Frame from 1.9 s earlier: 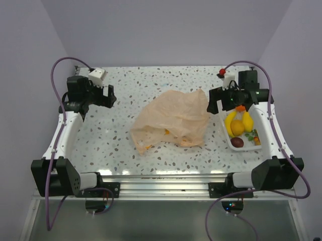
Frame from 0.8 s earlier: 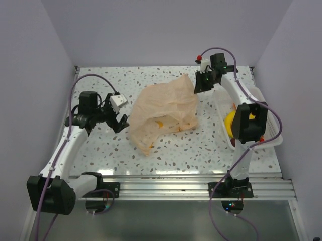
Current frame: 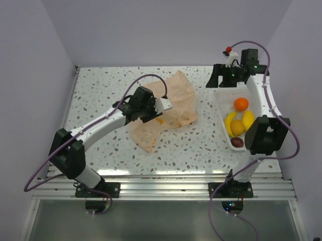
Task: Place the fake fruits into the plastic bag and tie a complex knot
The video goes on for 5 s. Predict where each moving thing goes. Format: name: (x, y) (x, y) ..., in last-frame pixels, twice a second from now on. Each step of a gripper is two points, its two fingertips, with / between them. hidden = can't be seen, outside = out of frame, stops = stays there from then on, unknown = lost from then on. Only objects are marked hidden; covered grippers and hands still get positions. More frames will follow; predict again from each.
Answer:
translucent peach plastic bag: (163, 109) (174, 99) (173, 100) (169, 100) (171, 95) (172, 93) (170, 103) (167, 110) (168, 115) stops
robot's left gripper: (150, 111)/(152, 117) (161, 88)/(161, 88) (163, 82)/(163, 82) (165, 81)/(165, 81) (157, 87)/(157, 87) (144, 91)/(144, 91) (142, 97)/(142, 97) (141, 106)/(141, 106) (143, 102)/(143, 102) (148, 103)/(148, 103) (149, 102)/(149, 102)
robot's right gripper: (206, 87)/(218, 86) (212, 100)/(224, 100) (206, 114)/(218, 113) (189, 119)/(199, 121) (194, 100)/(194, 100) (201, 97)/(201, 97) (199, 109)/(199, 109) (199, 117)/(199, 117) (198, 93)/(209, 90) (174, 90)/(185, 86) (173, 94)/(175, 93)

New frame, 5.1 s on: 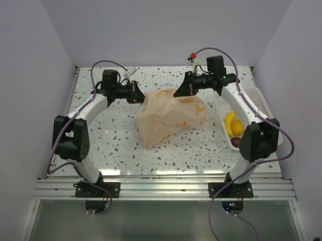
translucent peach plastic bag: (169, 116) (162, 119) (162, 118) (168, 116) stops
round orange: hidden (241, 104) (241, 104) hidden (241, 104) (241, 104) (236, 96) (228, 81) (186, 87) (170, 101) (168, 112)
robot's right gripper: (174, 95)/(174, 95) (154, 130)/(154, 130) (159, 146)/(161, 136) (180, 99)/(189, 85) (235, 100)/(252, 98) (235, 106)/(251, 106) (235, 105)/(249, 105) (232, 89)/(244, 88) (168, 102)/(175, 93) (159, 115)/(166, 106) (159, 109)/(171, 98)

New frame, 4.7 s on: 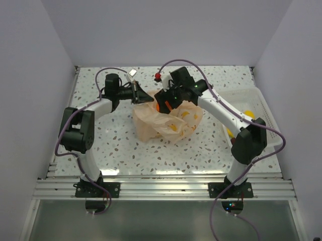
round orange: (164, 106) (172, 116) (173, 116) stops
yellow mango: (248, 121) (248, 121) (248, 121) (248, 121) (248, 113) (232, 87) (184, 104) (162, 114) (164, 116) stops
golden lemon: hidden (237, 128) (237, 128) (237, 128) (238, 128) (242, 126) hidden (243, 125) stops
robot's right gripper: (161, 111)/(170, 102) (168, 102)/(180, 92) (236, 107)/(253, 107) (241, 118)/(257, 121) (239, 119)/(251, 122) (224, 83)/(235, 83) (165, 104)/(173, 97) (157, 117)/(164, 108) (159, 108)/(170, 94) (227, 98)/(243, 96) (236, 123)/(252, 119)

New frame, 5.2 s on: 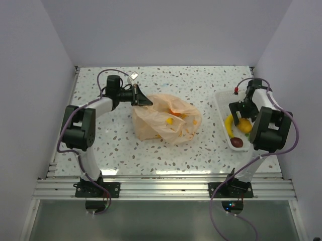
golden lemon: (244, 125) (242, 109) (191, 98) (165, 104) hidden (159, 112) (159, 112) (159, 112) (159, 112) hidden (159, 111)
yellow banana: (229, 124) (229, 124) (229, 124) hidden (229, 124) (229, 124) (229, 124) (232, 125) (207, 91) (164, 107) (173, 118)
robot's right gripper: (236, 125)/(252, 121) (236, 119)/(247, 117) (187, 93)/(196, 87) (155, 112)/(162, 103) (162, 106)/(174, 93) (230, 106)/(247, 101) (228, 116)/(240, 119) (227, 119)/(232, 121) (209, 84)/(214, 83) (155, 108)/(158, 104) (161, 107)/(172, 94)

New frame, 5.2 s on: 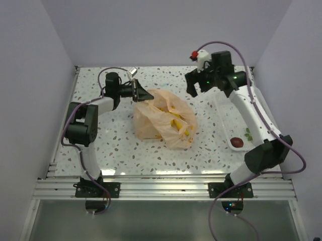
berry sprig with green leaves: (255, 135) (255, 135) (254, 132) (254, 126) (234, 108) (186, 98) (159, 107) (158, 110) (162, 109) stops
small yellow-orange berry: hidden (258, 143) hidden (248, 140) (242, 136) hidden hidden hidden (236, 133) hidden hidden
robot's right gripper: (187, 91)/(201, 82) (245, 120)/(260, 118) (246, 134)/(262, 131) (249, 132)/(253, 132) (241, 98)/(245, 97) (174, 86)/(178, 84) (146, 107)/(148, 103) (152, 111)/(160, 98) (207, 87)/(222, 80) (239, 121)/(249, 120) (232, 138)/(242, 138)

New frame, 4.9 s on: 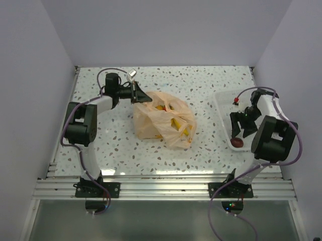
dark maroon plum: (237, 143) (224, 131) (206, 113) (187, 95) hidden hidden (162, 105) (162, 105) (162, 105) hidden (162, 105)
robot's left gripper: (152, 100)/(152, 100) (152, 100)/(152, 100) (152, 101)/(152, 101) (152, 100)/(152, 100) (152, 98)/(152, 98) (152, 96)/(152, 96) (153, 93)/(153, 93) (153, 94)/(153, 94) (153, 94)/(153, 94) (153, 93)/(153, 93) (146, 81)/(150, 81)
robot's right gripper: (233, 137)/(243, 137) (232, 141)/(242, 141) (237, 122)/(246, 121) (199, 87)/(206, 83) (153, 93)/(159, 85) (149, 110)/(158, 97) (172, 96)/(181, 86) (173, 106)/(174, 104) (162, 105)/(167, 100) (167, 118)/(171, 114) (172, 102)/(172, 102)

